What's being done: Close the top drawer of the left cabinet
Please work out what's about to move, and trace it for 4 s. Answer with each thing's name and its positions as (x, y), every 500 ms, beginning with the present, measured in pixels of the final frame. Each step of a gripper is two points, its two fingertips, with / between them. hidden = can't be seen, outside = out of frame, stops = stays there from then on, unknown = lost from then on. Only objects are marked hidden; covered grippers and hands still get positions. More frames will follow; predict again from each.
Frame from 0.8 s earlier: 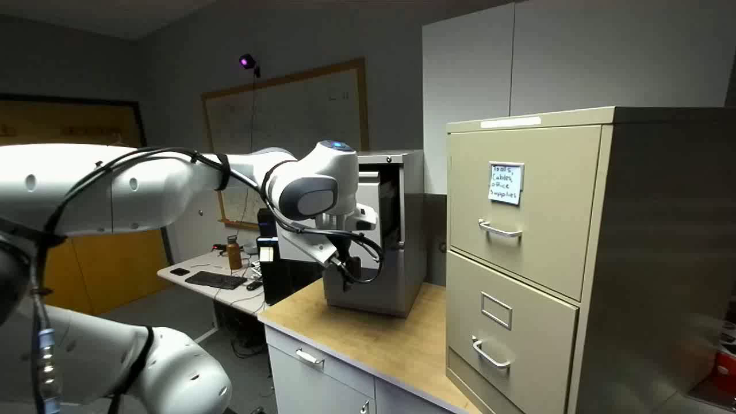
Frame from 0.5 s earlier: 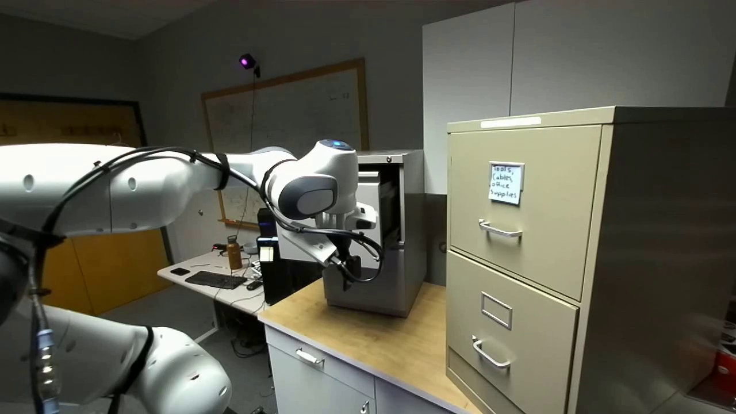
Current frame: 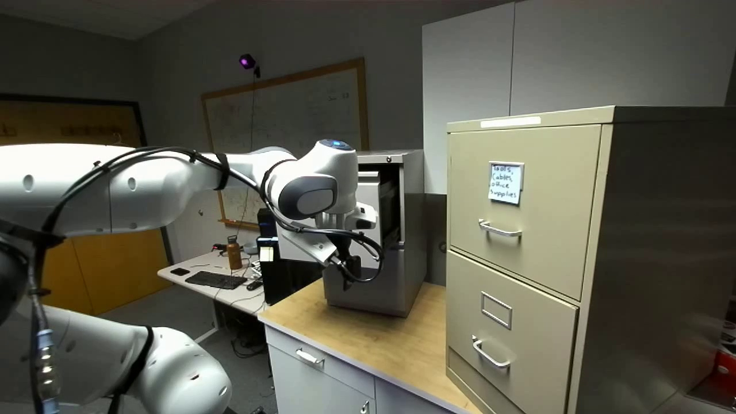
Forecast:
gray cabinet drawer: (337, 219) (337, 219) (337, 219) (337, 219) (337, 218) (338, 217) (342, 214) (349, 211) (356, 207)
gripper: (347, 289)/(323, 271) (348, 289)/(324, 271) (353, 273)/(329, 259) (344, 244)/(333, 239) (327, 217)/(327, 217) (325, 205)/(324, 205) (332, 200)/(332, 200) (344, 192)/(343, 192) (348, 182)/(348, 182)

